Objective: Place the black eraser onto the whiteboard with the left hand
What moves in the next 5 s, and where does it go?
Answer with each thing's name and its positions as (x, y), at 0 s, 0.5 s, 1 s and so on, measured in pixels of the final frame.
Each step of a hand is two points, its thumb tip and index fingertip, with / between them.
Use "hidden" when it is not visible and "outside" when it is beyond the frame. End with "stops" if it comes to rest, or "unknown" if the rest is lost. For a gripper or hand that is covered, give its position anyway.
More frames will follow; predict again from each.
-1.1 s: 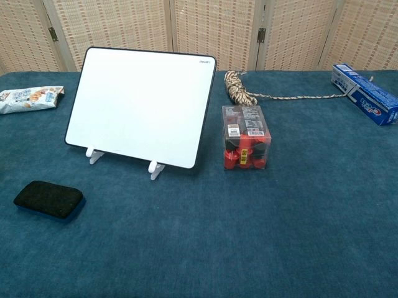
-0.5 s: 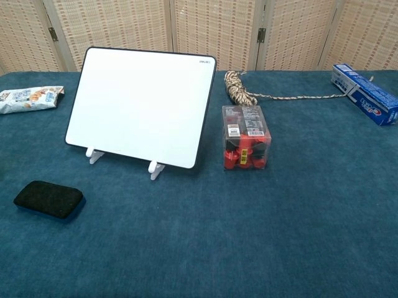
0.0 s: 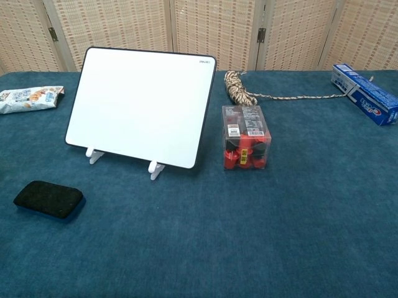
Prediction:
black and blue eraser: (50, 201) (50, 201) (50, 201) (49, 200) (47, 169) (62, 102) (106, 81) (125, 84) (130, 92) (131, 98) (131, 97)
left robot hand: outside (11, 211)/(47, 162) (31, 220)/(64, 178) (37, 216)/(59, 183) (42, 186)/(53, 153) (60, 121)/(62, 84) (105, 99)/(106, 65) (124, 101)/(126, 70) (129, 106)/(132, 79) (130, 112)/(135, 80) (118, 114)/(129, 59)

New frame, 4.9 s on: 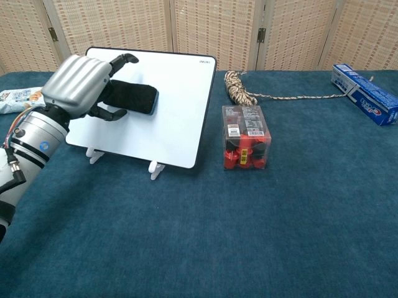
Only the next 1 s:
left robot hand: (126, 112)/(137, 61) (87, 123)/(95, 53) outside

